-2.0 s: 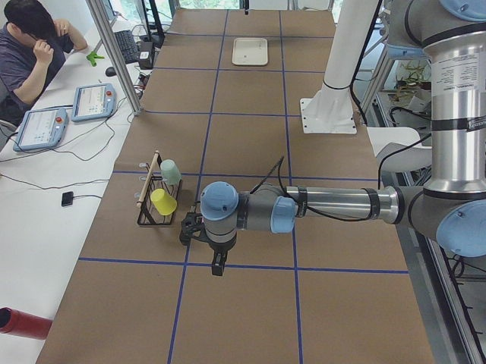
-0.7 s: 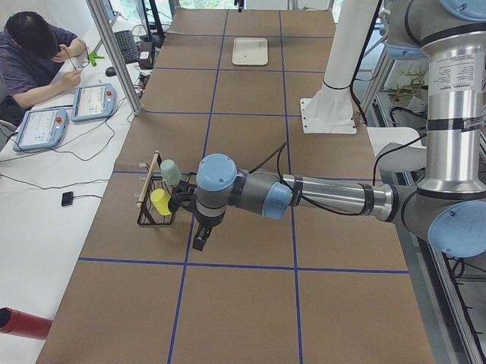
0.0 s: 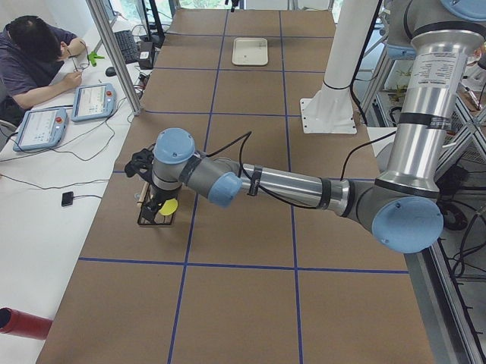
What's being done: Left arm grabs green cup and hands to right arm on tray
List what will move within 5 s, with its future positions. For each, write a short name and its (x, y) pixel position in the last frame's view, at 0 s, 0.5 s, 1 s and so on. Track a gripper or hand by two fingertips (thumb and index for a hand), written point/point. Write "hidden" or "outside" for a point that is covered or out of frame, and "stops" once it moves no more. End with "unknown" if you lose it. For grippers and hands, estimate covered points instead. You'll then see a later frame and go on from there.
pale green cup: hidden hidden (171, 172) (171, 172) (171, 172) (171, 172) (171, 172) (172, 171) (170, 164) (175, 153) (181, 141)
left gripper: (147, 219)/(151, 214) (153, 194)/(157, 189) (159, 169)/(162, 165) (162, 170)/(165, 165) (162, 172)/(166, 166) (159, 175)/(164, 169) (159, 175)/(163, 170) (161, 173)/(164, 169) (161, 166)/(165, 162) (168, 155)/(171, 152) (176, 145)/(178, 141)
right gripper: (232, 12)/(232, 10) (232, 13)/(232, 11) (231, 14)/(231, 11) (231, 14)/(231, 11) (231, 14)/(231, 11) (231, 14)/(231, 11) (231, 14)/(231, 11) (231, 14)/(231, 11) (231, 14)/(231, 11) (228, 17)/(228, 15) (225, 21)/(226, 18)

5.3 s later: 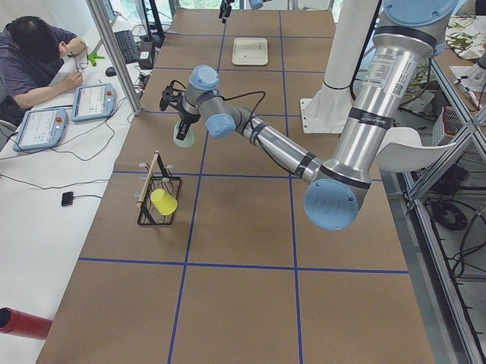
pale green cup: (184, 135) (190, 110) hidden hidden (236, 36) (240, 34) (245, 32) (246, 31) stops
left gripper: (180, 139)/(182, 135) (193, 118)/(194, 113) (207, 92)/(208, 87) (221, 65)/(222, 61) (231, 51)/(232, 47) (240, 43)/(241, 39) (245, 41)/(245, 37) (246, 40)/(247, 36) stops
right gripper: (223, 23)/(224, 20) (220, 30)/(220, 27) (221, 33)/(222, 29) (223, 35)/(223, 31) (232, 34)/(232, 28) (241, 31)/(241, 25) (246, 30)/(246, 24) (248, 30)/(248, 24) stops
hand on the right: (62, 45)/(62, 55) (62, 45)/(61, 55) (65, 46)/(65, 55) (67, 47)/(69, 55) stops

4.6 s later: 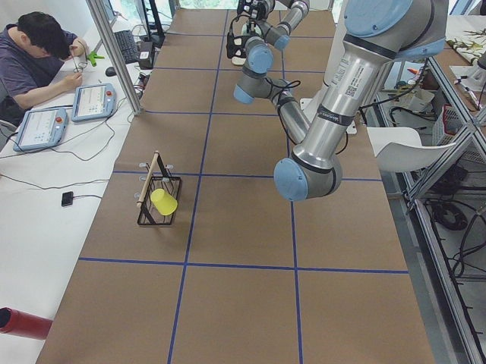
pale green cup: (248, 31) (249, 31) (250, 29) (249, 26) (246, 26) (243, 26) (234, 27) (220, 29) (219, 27) (219, 25) (221, 24)
left gripper: (248, 40)/(249, 36) (249, 40)/(250, 35) (250, 40)/(251, 33) (249, 40)/(249, 32) (244, 42)/(245, 34) (240, 43)/(240, 36) (233, 53)/(234, 46) (226, 70)/(227, 63) (218, 91)/(219, 85) (210, 114)/(211, 108) (203, 139)/(205, 134)
right gripper: (249, 30)/(249, 25) (250, 30)/(250, 26) (251, 28)/(251, 24) (250, 26)/(250, 22) (247, 25)/(247, 21) (244, 24)/(244, 21) (234, 23)/(234, 20) (219, 23)/(220, 20) stops
hand on the right: (70, 48)/(71, 55) (68, 47)/(69, 55) (64, 44)/(65, 55) (60, 41)/(62, 55) (62, 43)/(63, 55) (64, 45)/(65, 55) stops

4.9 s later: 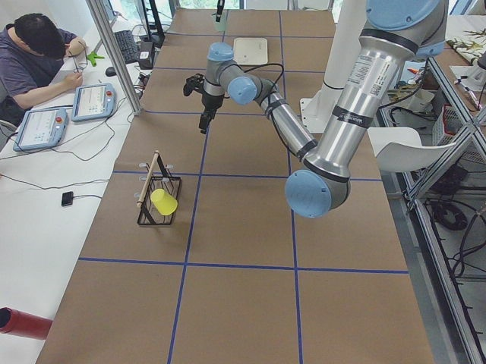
pale green cup: (220, 24) (229, 26) (237, 29) (242, 33) (244, 38) (247, 43) stops
left gripper: (203, 133)/(204, 128) (205, 173)/(207, 168) (208, 213)/(209, 207) (211, 237)/(212, 231) (215, 250)/(215, 245) (218, 264)/(219, 259) (219, 264)/(219, 259) (221, 265)/(222, 260) (225, 267)/(226, 261) (227, 269)/(227, 263) (226, 272)/(227, 266)
right gripper: (217, 21)/(218, 19) (226, 25)/(227, 23) (235, 29)/(236, 27) (241, 34)/(241, 32) (244, 40)/(245, 37) (247, 46)/(248, 43) (247, 46)/(247, 42) (243, 37)/(243, 34) (238, 21)/(239, 18) (240, 10)/(241, 8) (249, 6)/(249, 4)

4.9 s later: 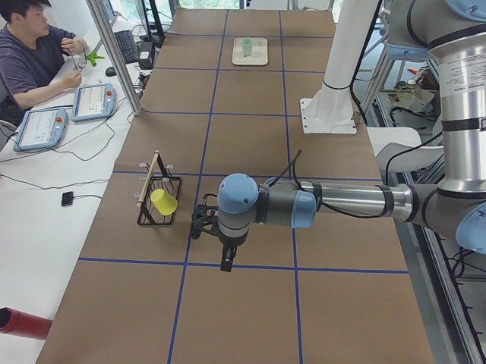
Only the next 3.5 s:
left gripper: (226, 271)/(226, 265) (227, 276)/(228, 270) (228, 280)/(229, 273) (228, 278)/(229, 272) (229, 279)/(230, 273) stops
hand on the left: (77, 71)/(81, 71) (67, 46)/(71, 46) (57, 28)/(61, 28) (48, 27)/(52, 26) (41, 28)/(45, 27) (33, 29)/(38, 28) stops
hand on the right: (65, 41)/(64, 48) (65, 30)/(63, 36) (63, 22)/(60, 26) (54, 18)/(51, 17) (58, 21)/(55, 21) (62, 25)/(60, 26) (65, 28)/(64, 30) (65, 28)/(63, 30)

